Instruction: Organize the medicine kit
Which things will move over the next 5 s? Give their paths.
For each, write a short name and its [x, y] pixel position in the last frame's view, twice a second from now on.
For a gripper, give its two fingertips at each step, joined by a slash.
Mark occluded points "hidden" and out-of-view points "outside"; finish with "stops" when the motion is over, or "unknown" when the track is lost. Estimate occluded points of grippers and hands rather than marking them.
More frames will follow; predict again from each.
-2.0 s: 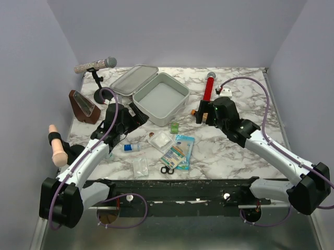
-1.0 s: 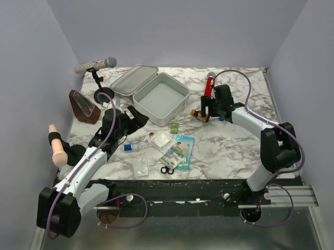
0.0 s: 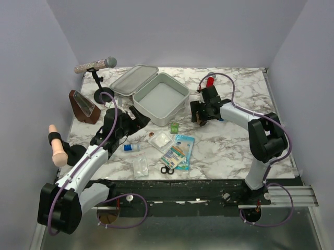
grey hinged medicine case: [152, 94] [152, 94] [152, 94] [152, 94] [152, 94] [153, 95] [160, 96] [166, 97] [168, 97] stops
brown bottle with orange cap: [200, 117] [198, 112] [199, 99] [180, 83] [173, 85] [168, 89] [176, 99] [180, 95] [183, 94] hidden [186, 94]
small green box: [174, 128] [174, 128] [174, 128] [174, 128] [174, 128] [175, 128] [177, 130] [179, 132] stops
robot's right gripper: [192, 121]/[205, 119] [195, 123]/[204, 121] [198, 111]/[205, 110] [173, 83]/[179, 80] [167, 87]/[172, 83] [168, 94]/[174, 90] [179, 110]/[185, 107] [179, 98]/[186, 96] [182, 98]/[191, 96] [184, 94]/[198, 91] [210, 113]/[226, 115]

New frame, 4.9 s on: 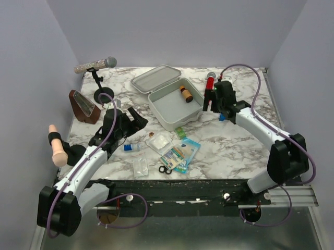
white bottle with green label: hidden hidden hidden hidden [108, 155] [108, 155] [108, 155] [108, 154] [108, 154] [109, 153] [137, 143]
robot's left gripper: [135, 127]/[147, 120] [136, 130]/[147, 123] [135, 131]/[147, 124] [128, 136]/[141, 128] [108, 137]/[121, 126] [99, 148]/[111, 136] [102, 155]/[112, 145] [105, 156]/[111, 149] [102, 155]/[110, 146] [104, 150]/[107, 147] [129, 127]/[132, 124]
robot's right gripper: [206, 105]/[223, 106] [199, 130]/[214, 130] [181, 138]/[195, 135] [174, 144]/[187, 137] [176, 144]/[190, 138] [177, 148]/[190, 142] [177, 148]/[189, 141] [178, 150]/[190, 143] [178, 150]/[190, 144] [178, 152]/[190, 145] [176, 147]/[186, 136]

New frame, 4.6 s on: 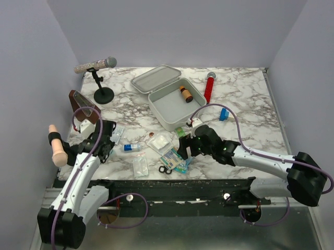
white bottle with green label: [109, 153] [144, 140] [177, 128] [181, 127] [182, 127] [178, 102] hidden hidden [181, 102] hidden hidden
robot's left gripper: [104, 148]/[107, 145] [137, 123]/[140, 121] [173, 123]/[175, 122] [179, 121]/[181, 121] [178, 122]/[183, 122] [143, 105]/[157, 100] [135, 120]/[149, 115] [135, 124]/[149, 120] [136, 125]/[150, 121] [136, 127]/[150, 122] [136, 128]/[150, 124]
robot's right gripper: [178, 151]/[190, 144] [176, 146]/[186, 133] [177, 135]/[187, 119] [179, 136]/[187, 123] [181, 135]/[185, 127] [178, 110]/[185, 105] [174, 98]/[180, 94] [176, 101]/[182, 98] [174, 99]/[183, 94] [180, 106]/[184, 104] [180, 111]/[184, 110]

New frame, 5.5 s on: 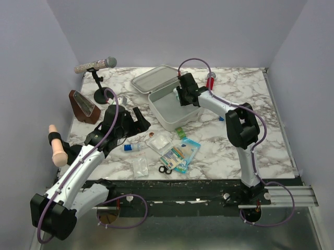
white roll with blue label: [132, 147] [132, 147] [132, 147] [132, 147] [134, 144] [147, 130] [161, 119] [165, 112] [171, 95] hidden hidden
robot's left gripper: [136, 129]/[150, 124] [135, 129]/[149, 124] [122, 145]/[137, 137] [122, 150]/[136, 143] [135, 145]/[135, 145] [148, 129]/[148, 129] [160, 120]/[160, 120] [161, 121]/[162, 120] [136, 114]/[150, 108] [129, 125]/[144, 119] [129, 127]/[144, 121]
robot's right gripper: [182, 103]/[186, 101] [176, 108]/[187, 104] [171, 121]/[183, 115] [178, 134]/[189, 127] [178, 135]/[188, 129] [164, 135]/[174, 127] [158, 133]/[166, 128] [161, 129]/[165, 127] [171, 107]/[175, 105] [173, 105]/[176, 102] [169, 105]/[178, 99]

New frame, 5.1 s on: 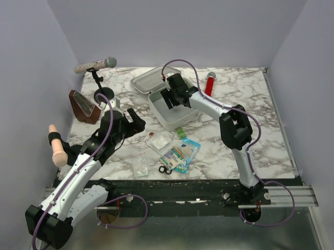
white gauze packet: [160, 143] [160, 143] [160, 143] [160, 143] [160, 143] [160, 143] [159, 143] [158, 142] [160, 129] [166, 98] [165, 108]
robot's left gripper: [129, 127]/[144, 122] [130, 128]/[145, 122] [130, 129]/[145, 123] [127, 131]/[142, 125] [121, 137]/[135, 129] [130, 142]/[142, 135] [128, 143]/[140, 135] [127, 144]/[139, 137] [125, 144]/[138, 136] [124, 136]/[136, 128] [123, 137]/[136, 130]
robot's right gripper: [169, 105]/[179, 99] [172, 109]/[174, 108] [173, 108]/[176, 107] [169, 110]/[178, 106] [172, 105]/[185, 100] [164, 147]/[174, 139] [154, 145]/[161, 137] [156, 145]/[160, 142] [160, 137]/[160, 137] [170, 95]/[170, 95] [163, 103]/[163, 103]

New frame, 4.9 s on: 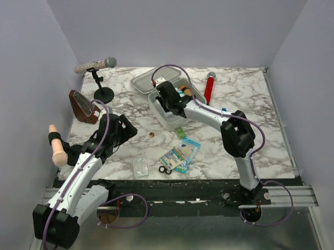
small green box: [180, 133] [180, 133] [180, 133] [180, 133] [180, 133] hidden [172, 136] [170, 136] stops
robot's left gripper: [123, 137]/[136, 129] [123, 138]/[136, 130] [123, 137]/[136, 130] [130, 135]/[142, 128] [130, 139]/[142, 132] [130, 139]/[142, 132] [141, 132]/[151, 126] [161, 126]/[170, 123] [164, 130]/[170, 128] [167, 130]/[170, 130] [169, 132]/[169, 132]
robot's right gripper: [166, 104]/[166, 104] [159, 104]/[160, 103] [156, 100]/[166, 94] [174, 128]/[185, 122] [174, 137]/[186, 131] [178, 137]/[184, 134] [173, 139]/[177, 135] [168, 142]/[172, 139] [170, 140]/[173, 136] [170, 140]/[174, 136] [170, 139]/[177, 131]

